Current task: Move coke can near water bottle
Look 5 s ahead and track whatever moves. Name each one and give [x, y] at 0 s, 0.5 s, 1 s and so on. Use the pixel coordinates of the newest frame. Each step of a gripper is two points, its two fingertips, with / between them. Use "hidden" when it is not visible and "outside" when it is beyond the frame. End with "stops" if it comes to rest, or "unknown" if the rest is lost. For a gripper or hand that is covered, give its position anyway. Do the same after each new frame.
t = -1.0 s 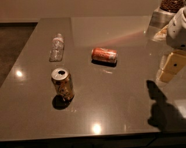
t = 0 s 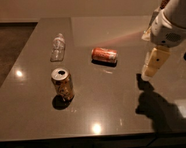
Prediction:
red coke can: [104, 55] [104, 55] [104, 55] [104, 55] [104, 55] [103, 54] [99, 51] [93, 47] [85, 46] [82, 47] [80, 47]
robot gripper: [145, 79]/[142, 38] [132, 74]/[132, 43] [118, 70]/[122, 47] [109, 67]/[114, 51] [106, 64]/[110, 53] [103, 61]/[106, 53] [101, 58]/[103, 49] [94, 53]/[97, 45] [87, 52]/[89, 44] [84, 53]/[86, 45] [82, 53]/[84, 46]

